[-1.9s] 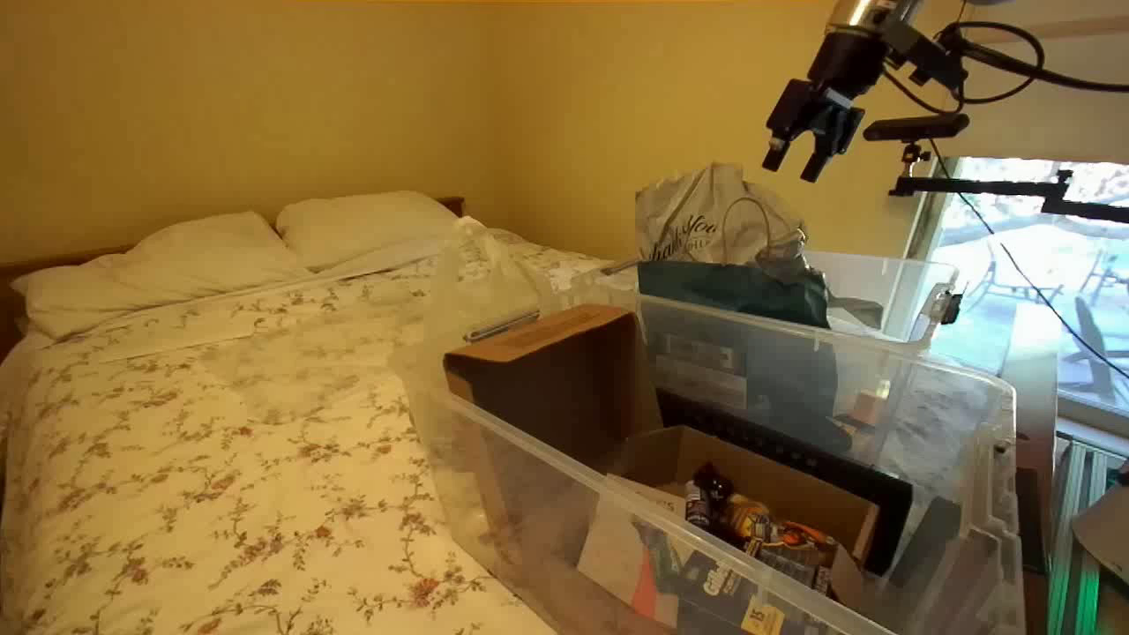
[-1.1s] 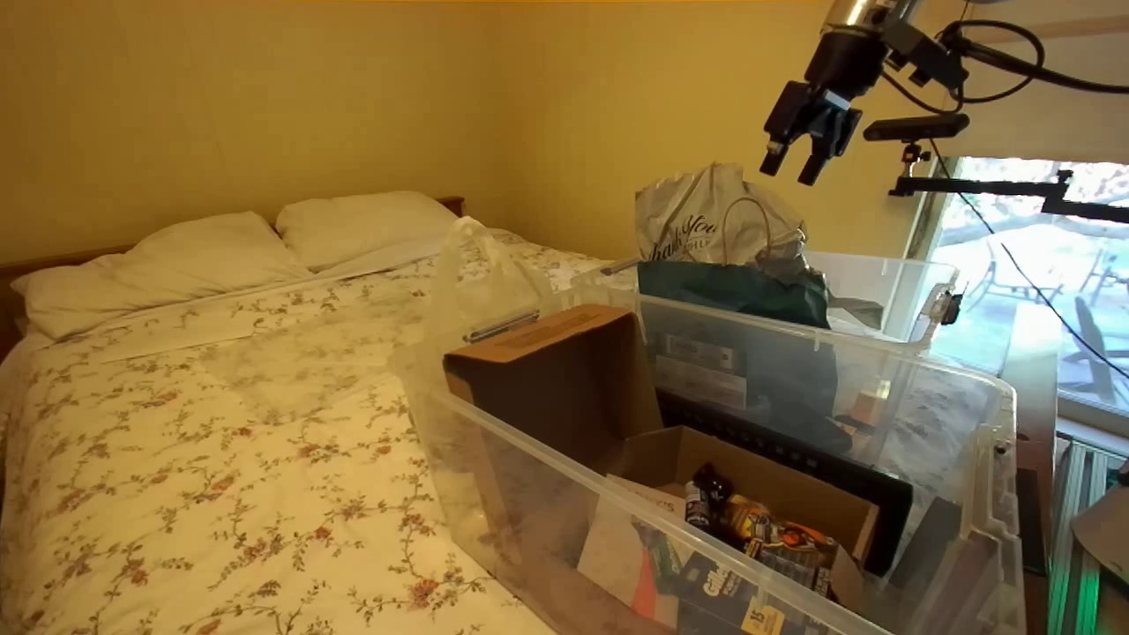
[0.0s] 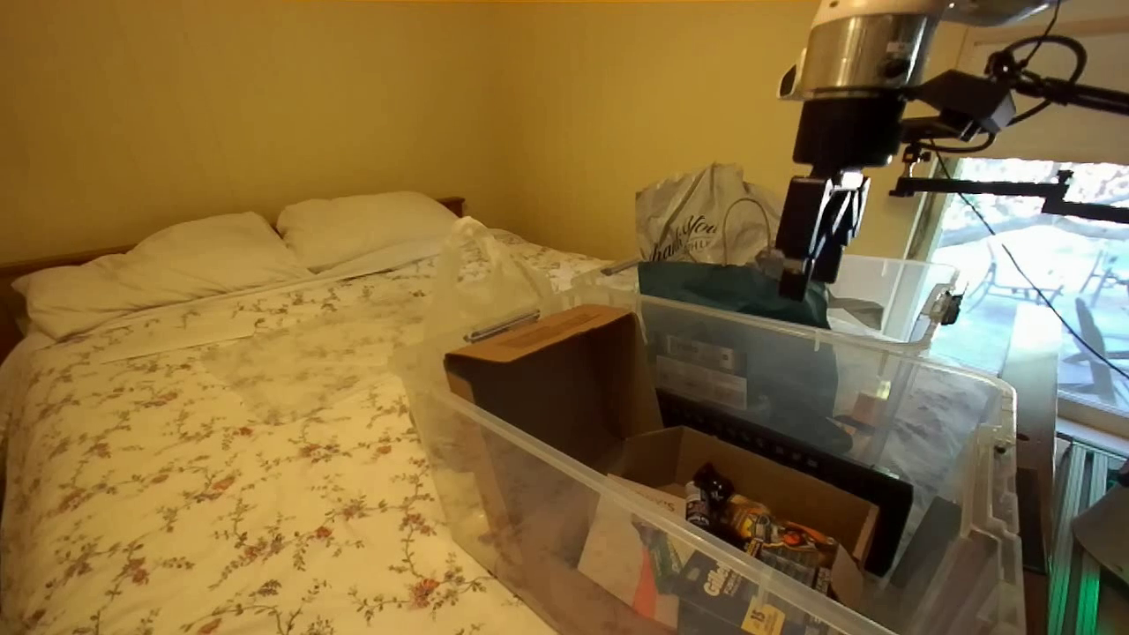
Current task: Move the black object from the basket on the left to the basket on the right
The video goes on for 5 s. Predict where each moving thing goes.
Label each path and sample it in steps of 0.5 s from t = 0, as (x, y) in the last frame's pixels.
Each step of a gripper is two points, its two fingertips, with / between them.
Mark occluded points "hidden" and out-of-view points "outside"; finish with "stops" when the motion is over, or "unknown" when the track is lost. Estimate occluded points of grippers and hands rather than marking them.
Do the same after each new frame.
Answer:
black rectangular toy package: (755, 584) (755, 584) (755, 584) (755, 584) (755, 584) (755, 584) (755, 584) (756, 587) (758, 590) (768, 575) (778, 552)
gripper: (819, 279)/(789, 295) (839, 366)/(792, 403) (837, 377)/(786, 415) (824, 484)/(768, 537) (784, 549)/(728, 618) (775, 567)/outside (752, 578)/outside (739, 548)/(696, 613) (743, 540)/(705, 604) (759, 498)/(720, 563) (781, 474)/(753, 519)

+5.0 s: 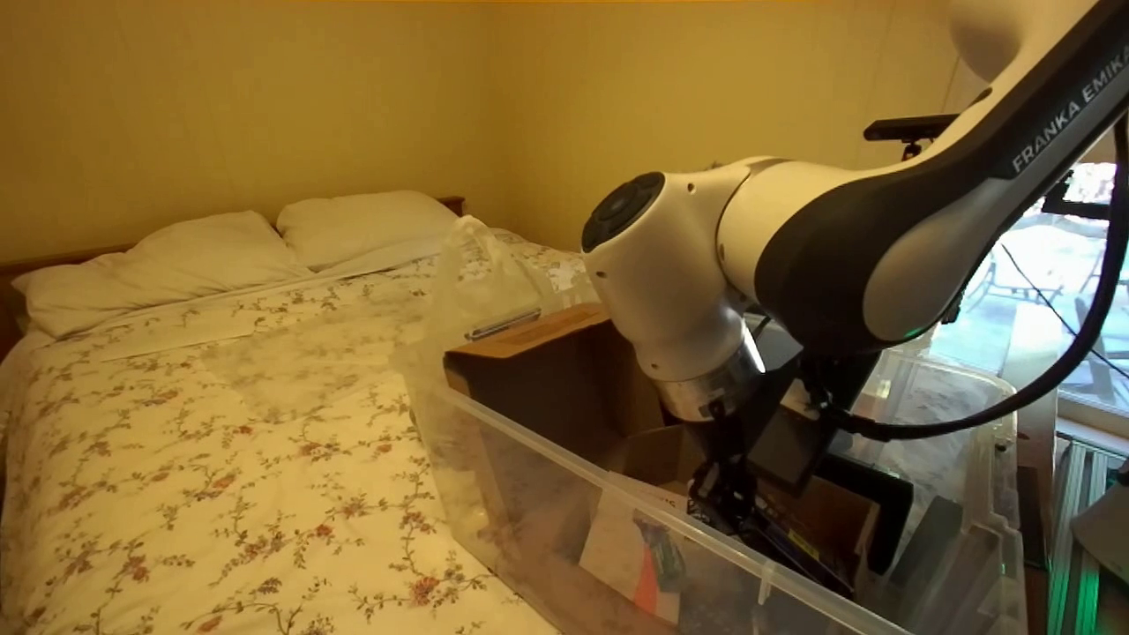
black rectangular toy package: (778, 552) (778, 552) (783, 504) (781, 420) (764, 333) (758, 241) (731, 176) (718, 176) (716, 170) (703, 178) (687, 188)
gripper: (781, 474)/(753, 519) (765, 501)/(756, 513) (776, 456)/(772, 459) (787, 395)/(782, 397) (767, 267)/(762, 268) (771, 141)/(767, 141) (748, 124)/(745, 123) (740, 128)/(739, 128) (738, 130)/(737, 130) (705, 166)/(704, 167) (686, 185)/(685, 185)

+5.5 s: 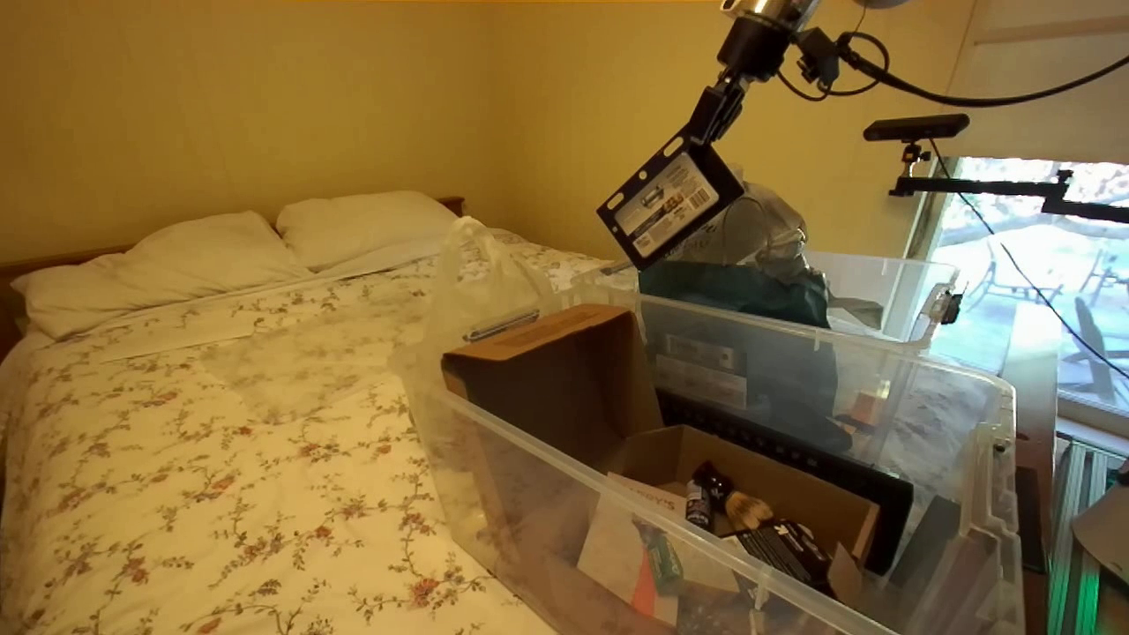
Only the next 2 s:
black rectangular toy package: (670, 199) (672, 225) (674, 250) (681, 262) (689, 274)
gripper: (692, 165)/(691, 165) (680, 173)/(678, 174) (688, 219)/(687, 220) (686, 226)/(685, 227) (691, 238)/(690, 238)

